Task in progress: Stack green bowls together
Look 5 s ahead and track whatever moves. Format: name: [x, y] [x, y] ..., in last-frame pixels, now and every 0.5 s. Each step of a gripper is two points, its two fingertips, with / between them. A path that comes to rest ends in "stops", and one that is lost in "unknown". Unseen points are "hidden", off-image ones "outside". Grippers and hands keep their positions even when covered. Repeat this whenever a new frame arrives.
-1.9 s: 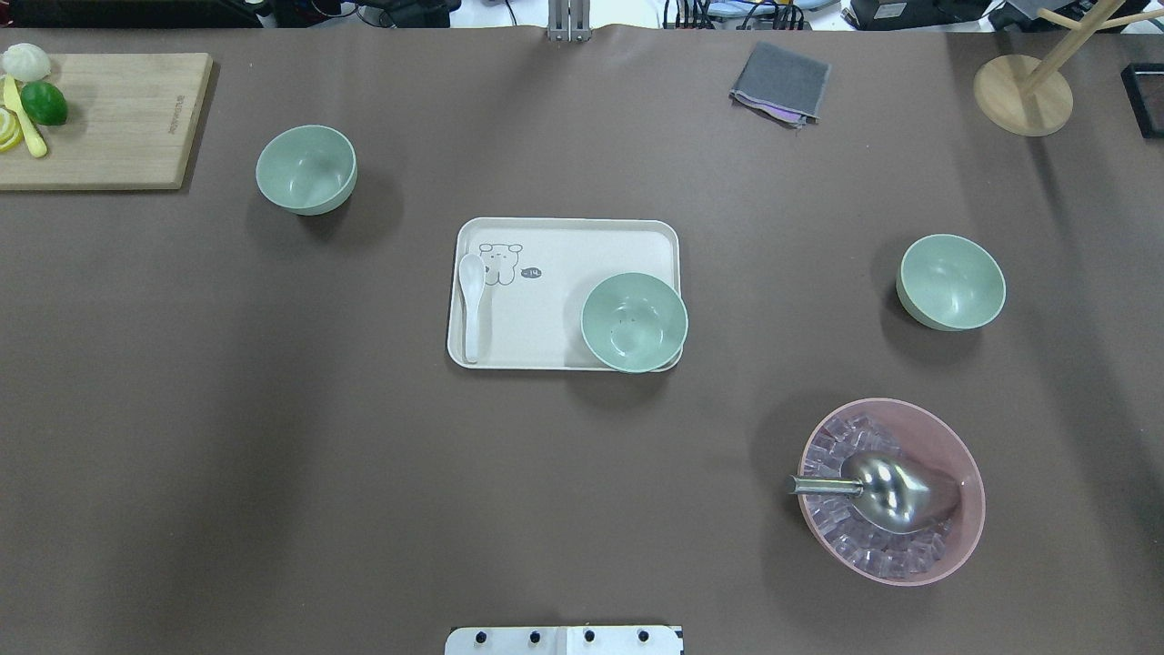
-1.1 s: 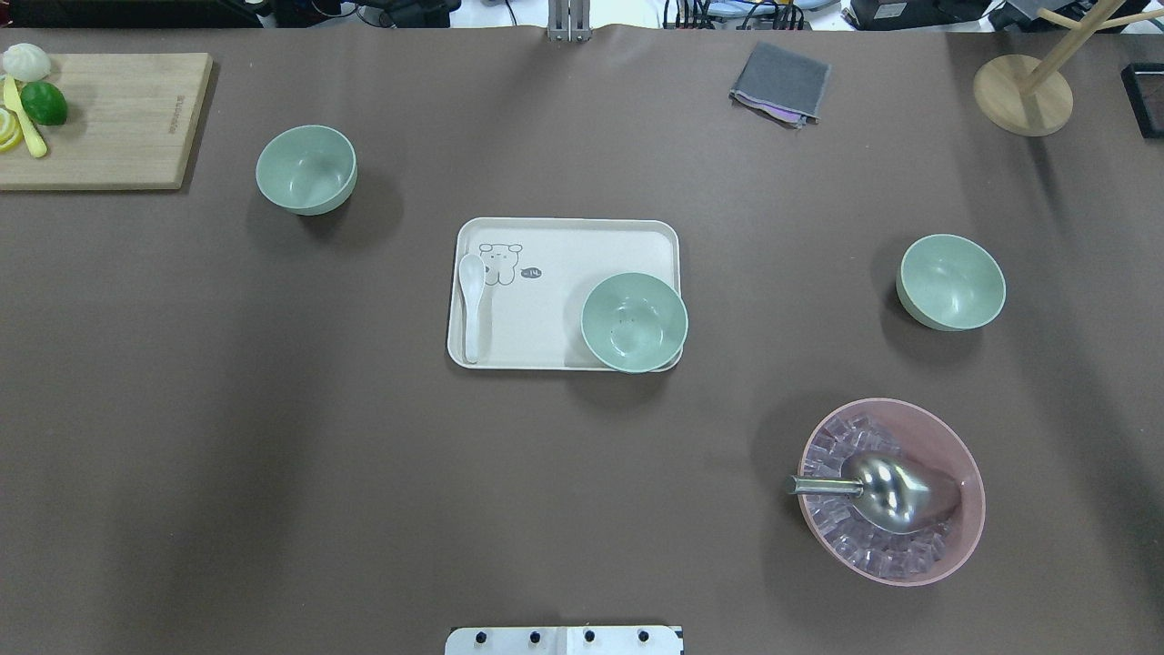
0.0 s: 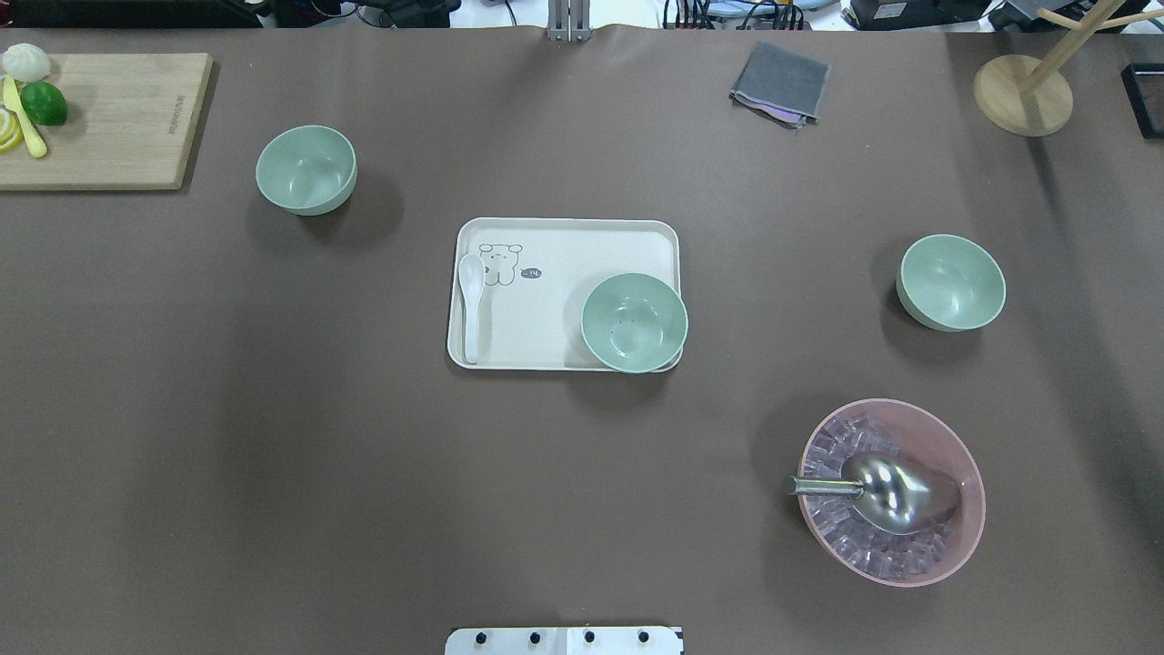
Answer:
light green bowl: [306, 169] [306, 169] [306, 169] [306, 169] [311, 169] [335, 175] [407, 201] [479, 227] [542, 253] [583, 278] [623, 302]
robot's left gripper: outside [84, 86]/[144, 112] [201, 136]/[261, 152] [245, 149]/[300, 160] [269, 160]/[282, 163] [283, 153]/[285, 154] [310, 146]/[313, 146] [395, 198]/[398, 198] [502, 264]/[505, 264] [558, 312]/[561, 311] [585, 323]/[588, 322]

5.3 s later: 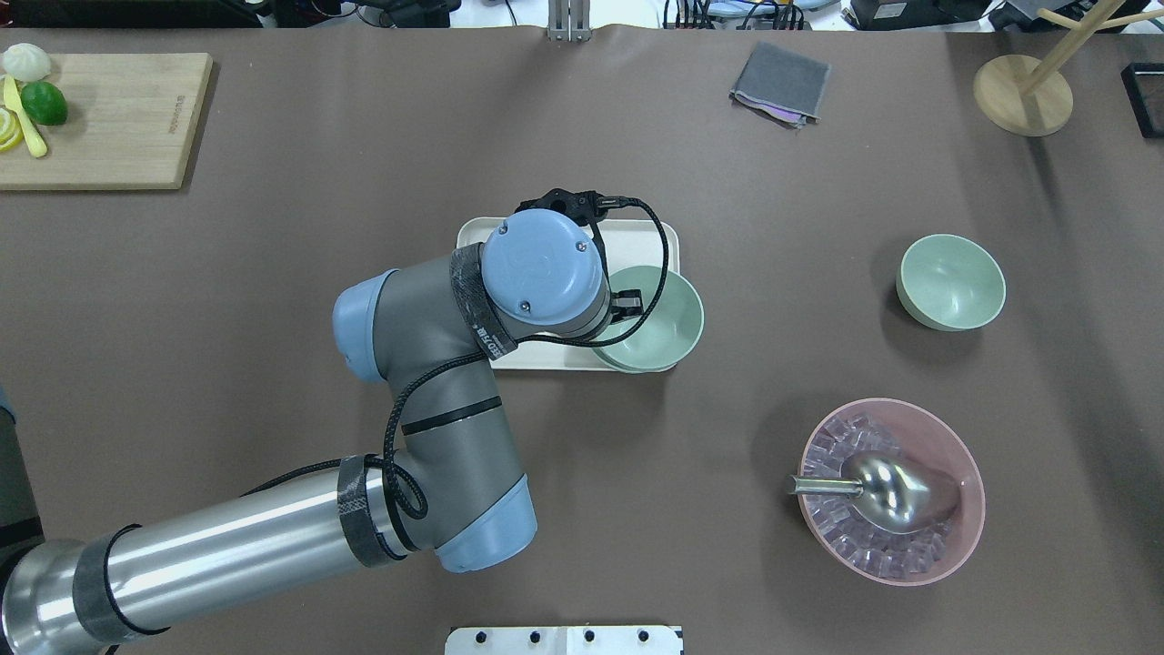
robot's left gripper: [590, 319]/[593, 319] [587, 320]/[590, 320] [587, 320]/[590, 320] [588, 320]/[590, 319] [591, 314]/[594, 314] [587, 315]/[590, 315] [588, 315]/[590, 315] [583, 315]/[601, 313] [560, 304]/[630, 295] [457, 271]/[532, 271] [213, 173]/[294, 198]

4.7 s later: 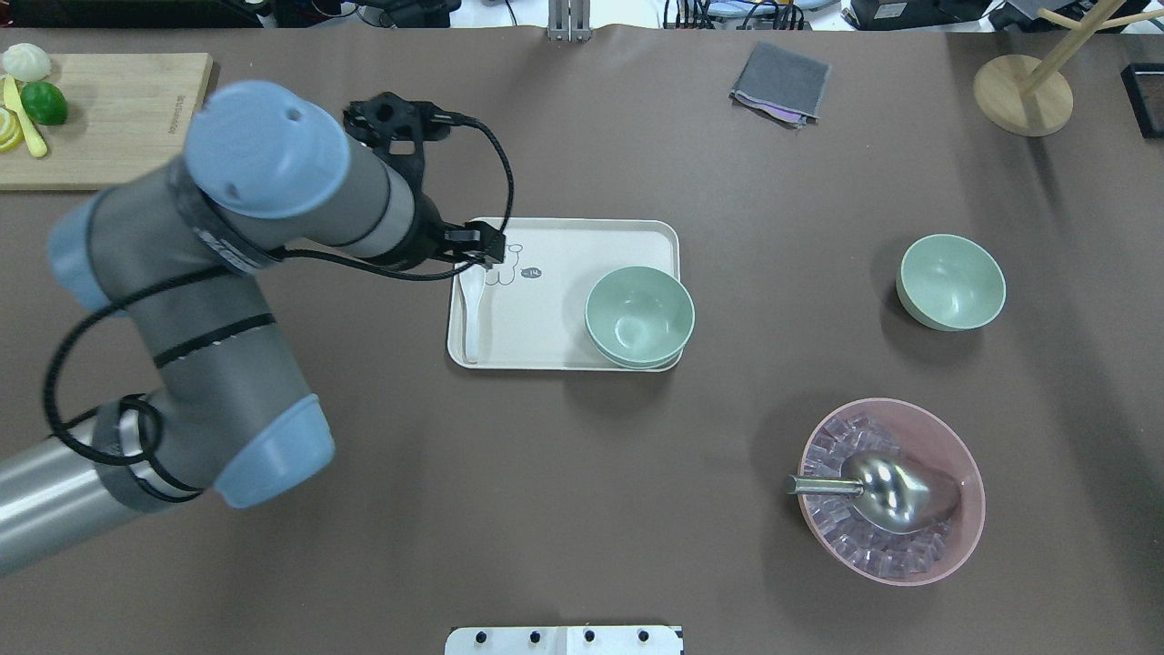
light green bowl: [951, 282] [951, 282] [951, 282] [951, 282] [951, 282] [951, 282] [951, 282] [951, 282] [952, 283] [950, 262] [929, 217]
robot's left gripper: [397, 248]/[474, 254] [104, 135]/[185, 167] outside outside stops
robot's right gripper: outside [1152, 219]/outside [1095, 236]/outside [1038, 246]/[1108, 243] [999, 258]/[1064, 254] [980, 277]/[1040, 273] [974, 288]/[1013, 286] [977, 291]/[1014, 290] [983, 294]/[1016, 293] [998, 285]/[1002, 285] [975, 216]/[979, 216]

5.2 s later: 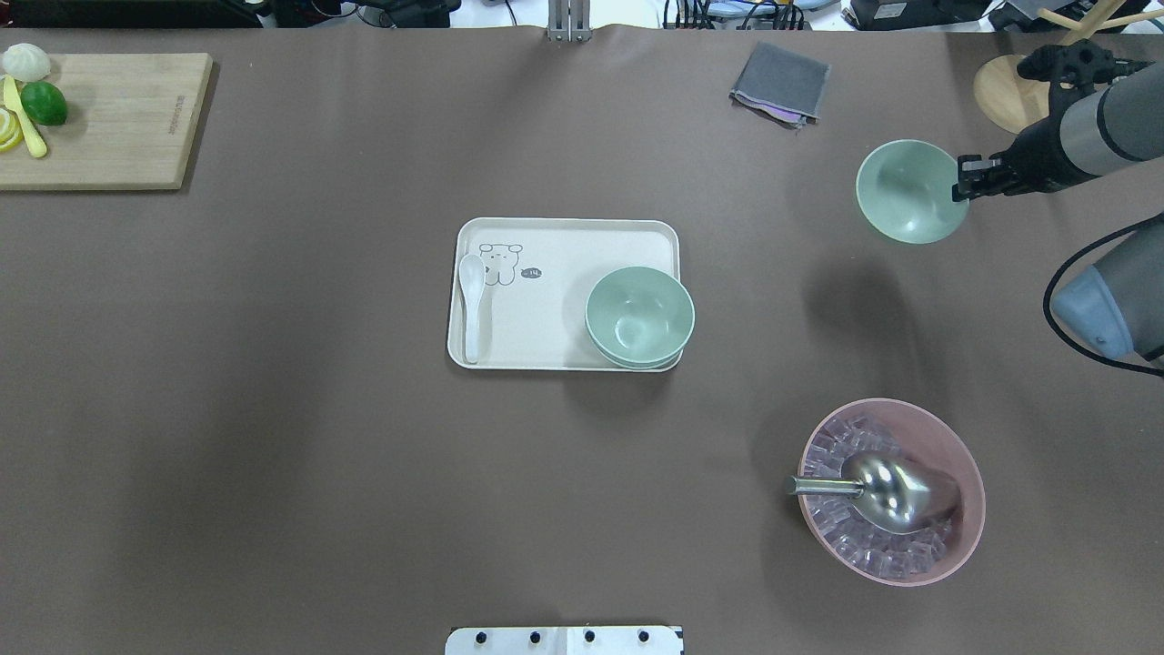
light green bowl: [913, 191] [816, 145] [698, 184] [642, 248] [637, 284] [645, 300] [645, 304] [644, 304] stops
robot's right gripper: [958, 195]/[961, 195] [878, 140]/[882, 141] [755, 188]/[759, 189] [694, 252]/[698, 252] [688, 289]/[692, 290] [699, 299]/[702, 299] [696, 301]/[700, 301] [695, 301]/[699, 301] stops

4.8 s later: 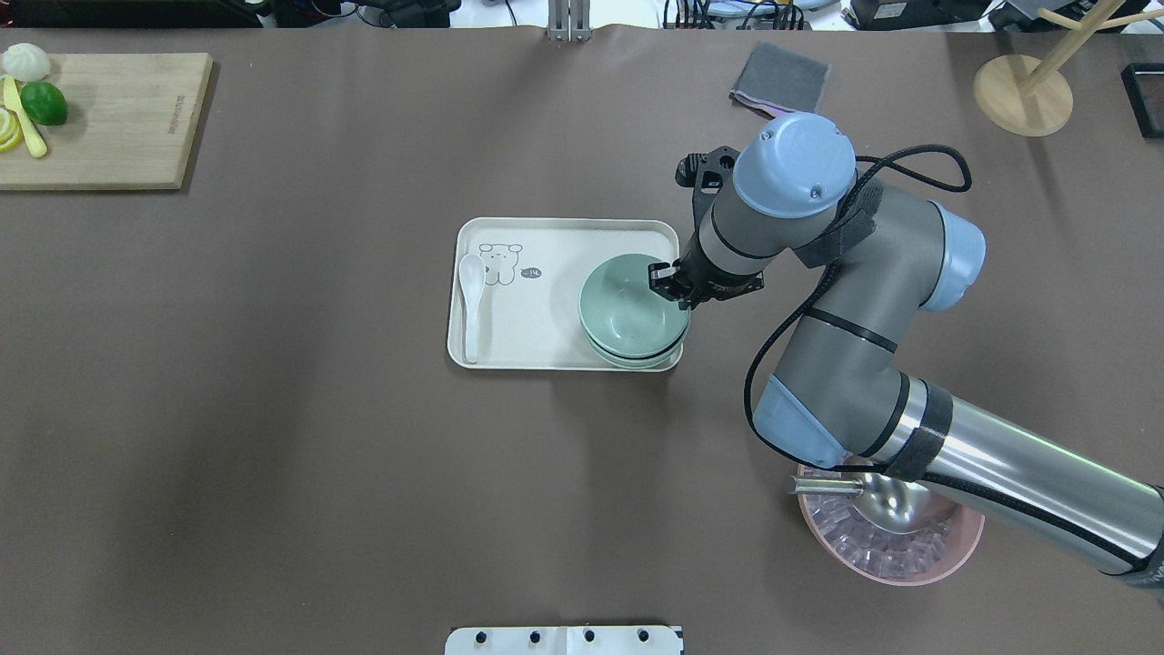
robot's right gripper: [684, 302]/[687, 302] [688, 305]/[692, 305] [687, 307]/[691, 307] [687, 310]/[691, 310] [677, 310]/[697, 309] [658, 285]/[719, 288] [707, 221]/[778, 230] [838, 192]/[910, 199] [999, 201]/[1075, 204] outside outside

